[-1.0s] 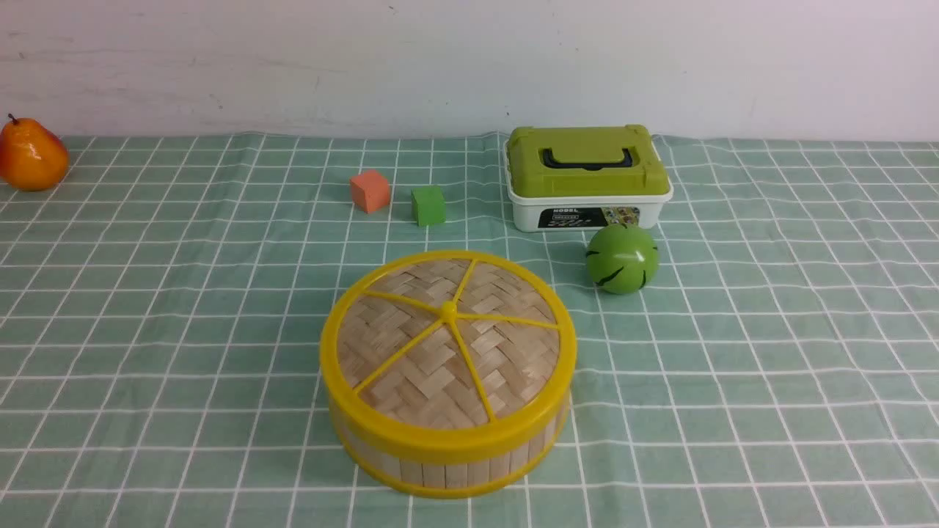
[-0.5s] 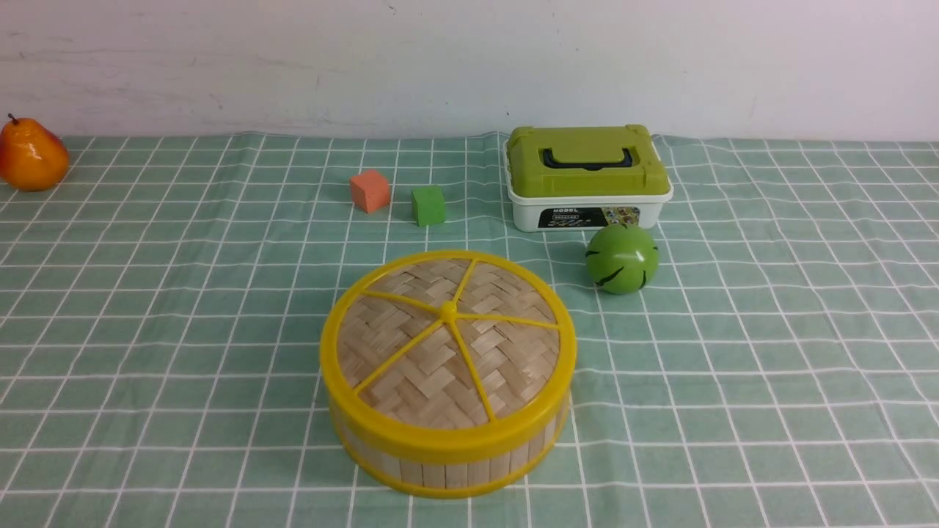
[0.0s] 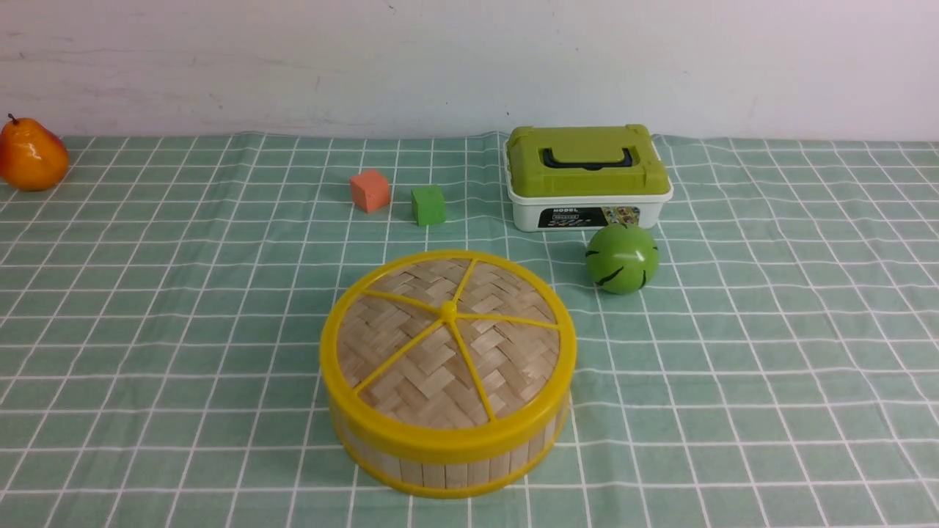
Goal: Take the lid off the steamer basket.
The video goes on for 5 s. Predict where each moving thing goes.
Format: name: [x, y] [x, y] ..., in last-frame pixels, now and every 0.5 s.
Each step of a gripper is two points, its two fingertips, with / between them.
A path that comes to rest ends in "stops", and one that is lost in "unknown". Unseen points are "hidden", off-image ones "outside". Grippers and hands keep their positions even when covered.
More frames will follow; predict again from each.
woven bamboo lid with yellow rim: [448, 351] [448, 351] [448, 351] [448, 351] [448, 351] [448, 351] [448, 351] [448, 351] [448, 351] [449, 351] [684, 227]
robot's right gripper: outside outside outside outside outside outside [794, 254]/[797, 253] [502, 278]/[516, 268] [402, 297]/[448, 271] [421, 309]/[429, 304] [622, 166]/[632, 161]

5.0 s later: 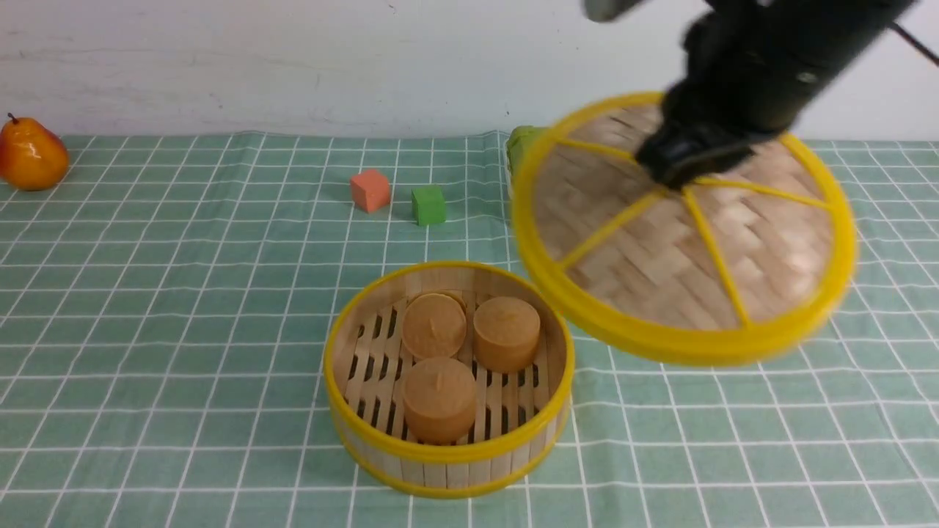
woven bamboo lid with yellow rim: [684, 227] [764, 396] [741, 409] stops
robot's right gripper: [622, 166]/[632, 161] [748, 347]/[759, 346] [712, 349]/[753, 346] [938, 258]/outside outside outside outside outside stops

